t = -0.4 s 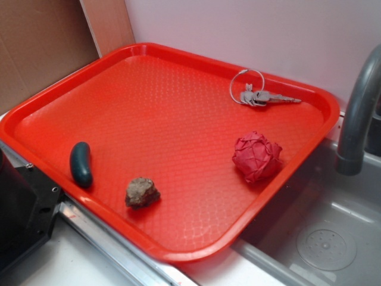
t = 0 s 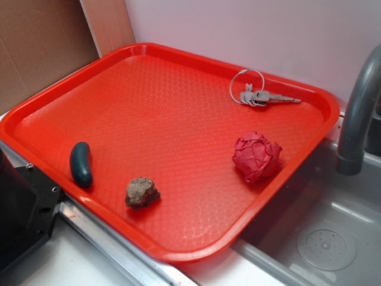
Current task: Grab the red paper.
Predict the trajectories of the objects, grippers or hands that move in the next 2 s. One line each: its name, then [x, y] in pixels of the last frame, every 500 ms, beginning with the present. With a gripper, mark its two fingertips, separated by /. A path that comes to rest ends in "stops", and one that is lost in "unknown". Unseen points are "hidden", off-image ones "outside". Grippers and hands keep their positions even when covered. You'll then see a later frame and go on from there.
crumpled red paper ball: [257, 157] [257, 157] [257, 157] [269, 154] [259, 144]
black robot gripper: outside [197, 123]/[198, 91] [226, 190]/[235, 147] [244, 193]/[253, 151] [238, 186]/[249, 144]

